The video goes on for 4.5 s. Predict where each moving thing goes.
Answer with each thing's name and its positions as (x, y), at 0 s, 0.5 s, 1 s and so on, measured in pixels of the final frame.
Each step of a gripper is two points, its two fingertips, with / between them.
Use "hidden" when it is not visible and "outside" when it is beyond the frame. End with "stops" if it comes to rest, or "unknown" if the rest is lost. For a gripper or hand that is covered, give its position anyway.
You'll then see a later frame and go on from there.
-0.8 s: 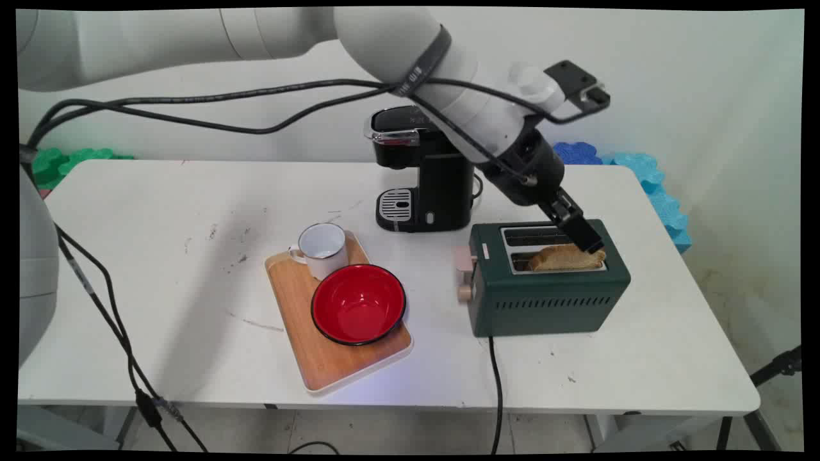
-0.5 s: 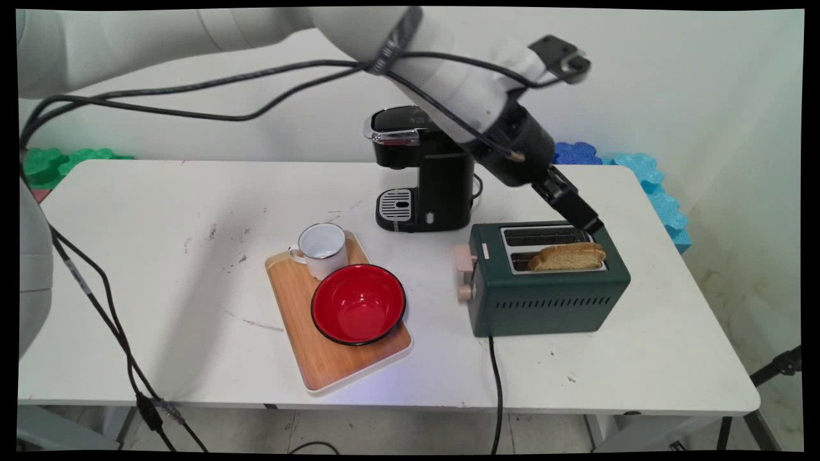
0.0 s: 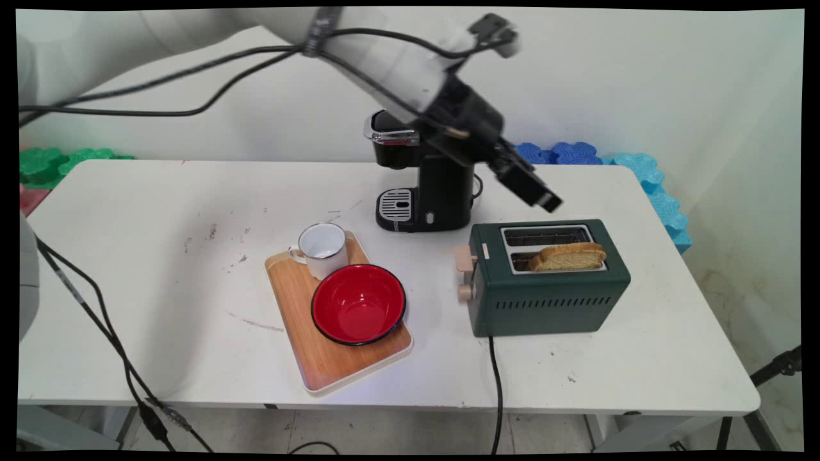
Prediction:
beige toaster lever: (464, 259) (464, 259) (464, 259) (464, 259) (464, 259) (465, 263) (465, 270) (465, 277) stops
black robot gripper: (556, 206)/(532, 170) (503, 215)/(490, 175) (485, 224)/(481, 204) (466, 235)/(469, 229) (460, 247)/(463, 242) (462, 257)/(464, 252) (462, 268)/(464, 263) (461, 277)/(463, 272) stops

